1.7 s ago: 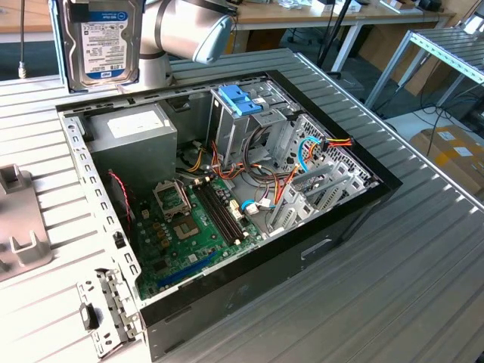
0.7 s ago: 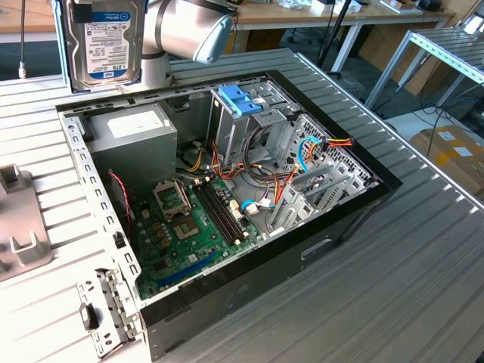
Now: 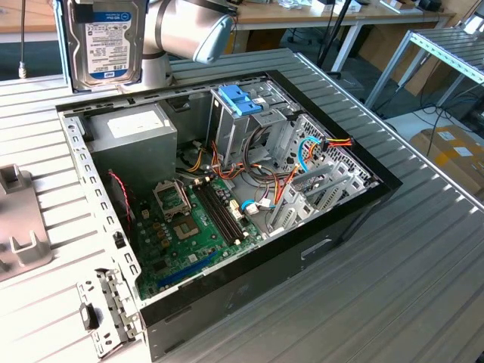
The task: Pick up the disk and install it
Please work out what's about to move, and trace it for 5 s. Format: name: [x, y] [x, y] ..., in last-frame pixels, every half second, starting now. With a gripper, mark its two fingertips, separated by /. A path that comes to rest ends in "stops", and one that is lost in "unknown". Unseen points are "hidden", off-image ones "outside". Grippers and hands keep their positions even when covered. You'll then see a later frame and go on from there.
hard disk in blue caddy: [103, 41] [104, 41] [106, 41] [107, 41] [108, 41] [109, 41] [109, 42] stops
gripper: [76, 12]/[85, 24] [78, 12]/[87, 24] [79, 12]/[88, 24] [80, 12]/[90, 25] [81, 12]/[91, 25] [82, 12]/[92, 25] [84, 13]/[93, 25] stops

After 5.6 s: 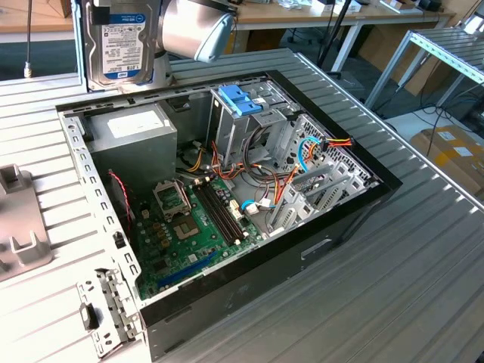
hard disk in blue caddy: [117, 42] [118, 42] [119, 42] [121, 42] [122, 42] [123, 42] [125, 42] [127, 42] stops
gripper: [92, 14]/[102, 26] [93, 14]/[102, 26] [95, 14]/[104, 26] [97, 14]/[107, 26] [98, 14]/[107, 26] [99, 14]/[108, 26] [100, 14]/[110, 26] [102, 14]/[111, 26] [105, 14]/[114, 26] stops

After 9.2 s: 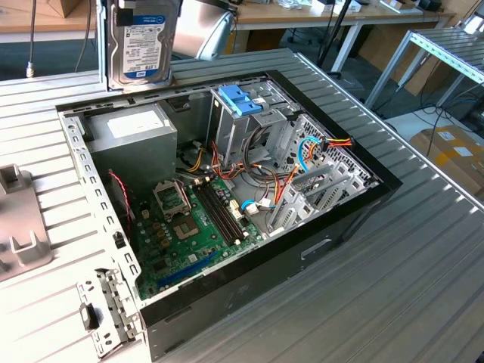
hard disk in blue caddy: [138, 42] [143, 42] [147, 42] [152, 42] [155, 42] [157, 43] [158, 44] stops
gripper: [115, 14]/[125, 26] [119, 14]/[128, 26] [123, 14]/[133, 26] [133, 14]/[142, 26] [134, 15]/[144, 27] [136, 16]/[146, 28] [137, 17]/[146, 29] stops

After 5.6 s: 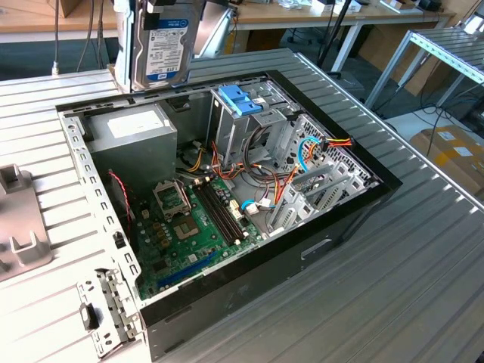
hard disk in blue caddy: [162, 45] [163, 45] [165, 45] [166, 45] [166, 45] [166, 45] [168, 45] [170, 45] [172, 45] stops
gripper: [141, 18]/[151, 30] [143, 18]/[153, 30] [144, 18]/[154, 30] [145, 18]/[155, 30] [145, 19]/[155, 30] [146, 19]/[156, 30] [148, 19]/[158, 30] [150, 19]/[160, 30] [152, 19]/[162, 30] stops

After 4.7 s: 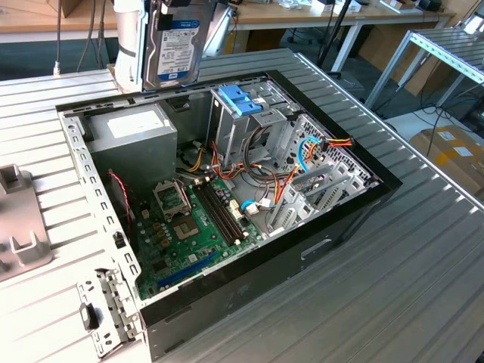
hard disk in blue caddy: [174, 45] [176, 45] [177, 45] [178, 45] [179, 45] [180, 45] [181, 45] [182, 45] [183, 46] [185, 48] [187, 49]
gripper: [154, 19]/[164, 30] [156, 19]/[166, 30] [158, 19]/[168, 30] [159, 19]/[169, 30] [160, 19]/[170, 30] [161, 19]/[171, 30] [162, 19]/[171, 30] [162, 19]/[172, 30] [164, 19]/[173, 30] [165, 20]/[175, 31] [168, 22]/[178, 33]

